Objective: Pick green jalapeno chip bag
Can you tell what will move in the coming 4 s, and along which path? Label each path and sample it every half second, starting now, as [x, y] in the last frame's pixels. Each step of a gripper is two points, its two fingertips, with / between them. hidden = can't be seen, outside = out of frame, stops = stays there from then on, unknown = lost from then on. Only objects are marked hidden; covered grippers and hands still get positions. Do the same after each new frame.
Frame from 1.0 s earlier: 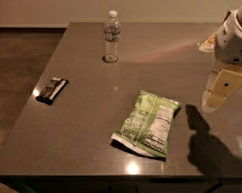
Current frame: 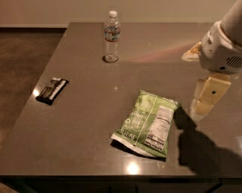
green jalapeno chip bag: [147, 124] [147, 124] [147, 124] [147, 125] [147, 126] [147, 122] [146, 111] [145, 97] [144, 83]
robot gripper: [183, 58]/[195, 119] [167, 70]/[186, 129] [152, 83]/[177, 139] [141, 94]/[171, 145] [140, 103]/[169, 146] [144, 110]/[161, 135] [145, 102]/[157, 121] [145, 87]/[155, 105] [144, 72]/[153, 89]

